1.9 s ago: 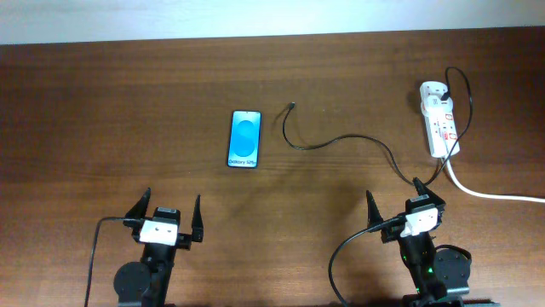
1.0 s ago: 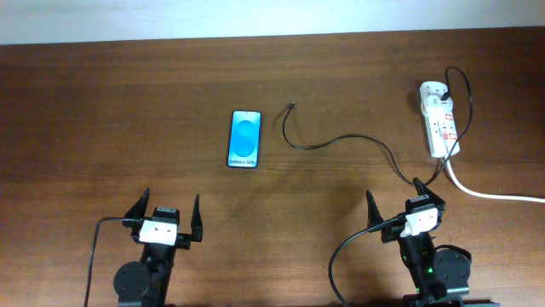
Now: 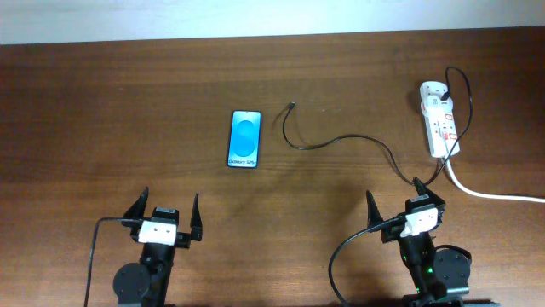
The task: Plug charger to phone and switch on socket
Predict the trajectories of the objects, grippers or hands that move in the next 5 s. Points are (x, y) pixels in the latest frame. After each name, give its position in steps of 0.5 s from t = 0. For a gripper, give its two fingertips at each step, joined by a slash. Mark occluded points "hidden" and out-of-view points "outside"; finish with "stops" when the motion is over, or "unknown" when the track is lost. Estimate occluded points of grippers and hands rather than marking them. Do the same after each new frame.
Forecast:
blue-screen smartphone: (244, 139) (244, 139) (244, 139) (244, 139) (244, 139) (244, 139) (244, 139) (243, 139) (245, 136) (245, 123) (245, 118)
robot's left gripper: (148, 190)/(195, 195) (148, 190)/(195, 195) (145, 144)/(193, 153) (202, 118)/(240, 127) (217, 123)/(255, 128) (223, 133)/(259, 138) (229, 133)/(263, 135) (228, 138)/(260, 139) (231, 138)/(259, 140) (230, 123)/(259, 125) (230, 110)/(259, 105)

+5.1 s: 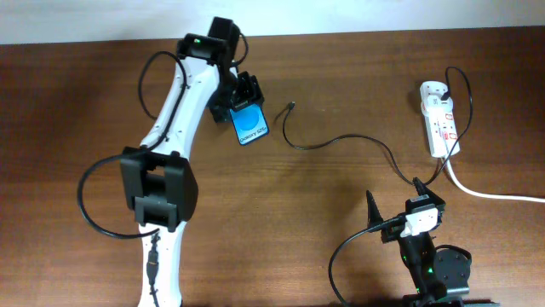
blue-screen smartphone: (244, 116) (248, 116) (255, 113) (262, 109) (261, 113) (248, 130) (254, 137) (268, 141) (280, 146) (285, 146) (336, 105)
robot's left gripper: (234, 118)/(261, 105) (246, 137)/(260, 107) (256, 129)/(266, 96) (258, 127)/(267, 94) (255, 130)/(265, 98) (232, 145)/(249, 120) (237, 148)/(252, 123) (266, 154)/(283, 130) (270, 154)/(287, 130) (272, 151)/(288, 128) (287, 105)/(287, 105)
robot's right gripper: (369, 191)/(413, 179) (370, 190)/(412, 181) (384, 177)/(426, 177) (379, 156)/(421, 159) (369, 157)/(410, 161) (342, 143)/(371, 147) (317, 136)/(342, 141) (284, 142)/(302, 151) (283, 145)/(295, 152) (286, 146)/(286, 146) (344, 117)/(344, 117)

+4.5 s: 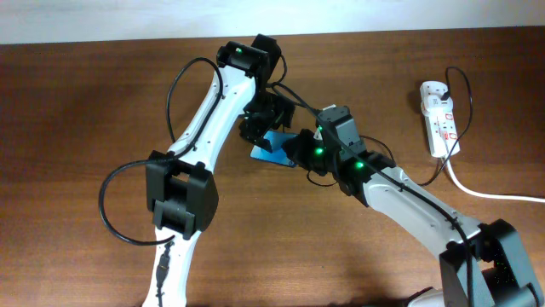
blue-screen smartphone: (282, 149) (333, 108) (353, 71) (339, 53) (339, 43) (338, 27) (338, 12) (272, 46) (261, 48) (249, 50) (239, 52)
robot's left gripper: (271, 152)/(288, 128) (283, 111)/(283, 111) (305, 77)/(306, 72) (317, 50)/(319, 45) (342, 26)/(345, 19) (348, 12)/(350, 7) outside (279, 35)/(279, 34) (251, 41)/(251, 41) stops
robot's right gripper: (285, 144)/(287, 145) (338, 121)/(338, 122) (368, 62)/(368, 62) (348, 59)/(348, 60) (349, 44)/(349, 45) (346, 37)/(346, 37) (328, 42)/(325, 53) (338, 90)/(346, 104) (305, 84)/(314, 93) (290, 99)/(298, 107) (291, 106)/(292, 106)

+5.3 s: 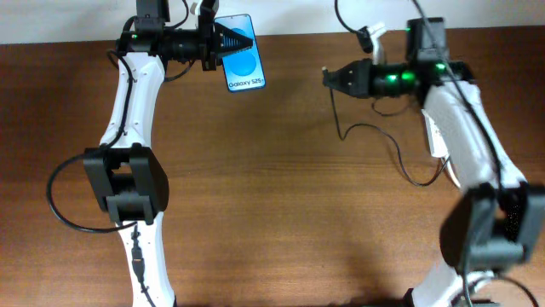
blue-screen smartphone: (239, 53) (256, 57) (282, 49) (282, 39) (292, 43) (305, 40) (307, 36) (313, 41) (313, 40) (319, 43) (325, 45)
black charger cable plug: (325, 74) (368, 139) (319, 124) (308, 111) (307, 102) (310, 94) (315, 92) (311, 94) (313, 91) (318, 93) (324, 95)
robot's left gripper: (251, 44)/(251, 43) (269, 49)/(269, 48) (294, 42)/(294, 42) (294, 29)/(294, 28) (305, 35)/(305, 34) (316, 31)/(316, 31) (320, 22)/(320, 21) (328, 31)/(328, 30) (328, 31)/(328, 30) (334, 34)/(334, 33) (341, 37)/(342, 37)
robot's right gripper: (326, 81)/(326, 81) (367, 148)/(368, 148) (320, 134)/(320, 134) (306, 117)/(306, 117) (306, 114)/(306, 114) (307, 102)/(307, 102) (313, 100)/(313, 101) (309, 104)/(309, 104) (312, 102)/(312, 102) (312, 102)/(312, 102) (321, 104)/(321, 104)

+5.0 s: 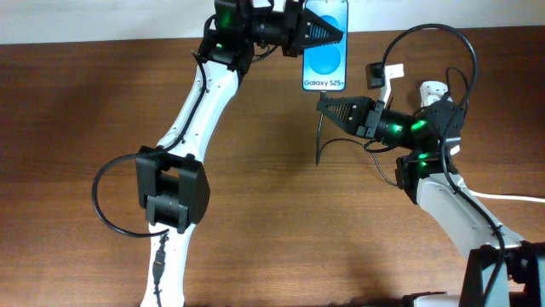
blue-screen smartphone: (325, 45) (290, 90) (265, 123) (261, 129) (257, 128) stops
black charger cable plug: (324, 95) (291, 130) (269, 156) (266, 161) stops
robot's left gripper: (341, 37)/(342, 37) (299, 70)/(299, 69) (270, 118)/(271, 118) (244, 130)/(261, 125) (213, 77)/(236, 76) (205, 75)/(250, 80) stops
robot's right gripper: (321, 104)/(321, 104) (339, 105)/(340, 109) (338, 116)/(342, 121) (338, 116)/(342, 121) (341, 127)/(350, 134) (543, 87)/outside (481, 99)/(504, 118) (454, 110)/(477, 128) (449, 115)/(470, 135) (447, 117)/(469, 137) (519, 17)/outside

